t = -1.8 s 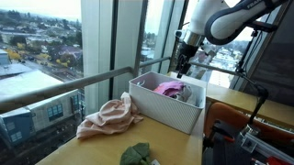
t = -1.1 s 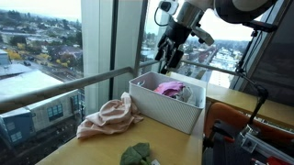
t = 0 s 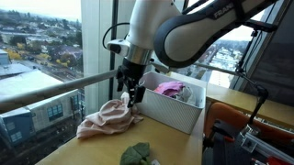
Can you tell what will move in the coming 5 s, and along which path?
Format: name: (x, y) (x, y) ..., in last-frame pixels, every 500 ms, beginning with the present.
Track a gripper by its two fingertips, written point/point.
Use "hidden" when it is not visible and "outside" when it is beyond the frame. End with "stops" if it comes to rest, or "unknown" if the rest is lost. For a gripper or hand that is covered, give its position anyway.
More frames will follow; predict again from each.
peach cloth: (112, 118) (112, 118) (112, 118) (112, 119) (112, 117) (112, 112) (116, 96) (129, 67) (143, 40) (155, 27) (159, 36)
gripper: (120, 91)/(130, 106) (120, 94)/(129, 107) (120, 104)/(129, 116) (122, 109)/(128, 118) (124, 104)/(126, 106) (125, 85)/(126, 85) (126, 67)/(126, 68) (136, 30)/(136, 31) outside outside outside

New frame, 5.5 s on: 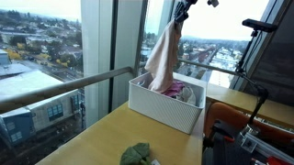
peach cloth: (164, 61) (163, 69) (161, 76) (155, 81) (149, 87) (146, 89) stops
gripper: (172, 26)/(173, 27) (174, 45)/(174, 46) (174, 53)/(175, 55) (174, 49)/(177, 55) (172, 43)/(178, 53) (163, 72)/(175, 87) (163, 122)/(185, 149) outside outside outside outside

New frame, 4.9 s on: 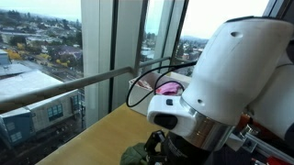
plush radish with green leaves: (138, 160) (138, 160) (140, 161) (143, 161) (151, 150) (159, 138) (169, 121) (183, 86) (190, 70) (184, 82) (183, 88)
gripper: outside (153, 160)/outside outside outside outside outside (179, 110)/(180, 111) (196, 72)/(197, 73) (201, 60)/(202, 61) (192, 77)/(192, 77) (191, 87)/(192, 90)

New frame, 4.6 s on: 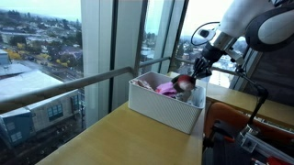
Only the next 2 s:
plush radish with green leaves: (183, 84) (184, 90) (197, 104) stops
gripper: (192, 80)/(192, 81) (190, 87)/(192, 91) (191, 76)/(197, 87) (198, 70)/(209, 84) (205, 73)/(218, 89)

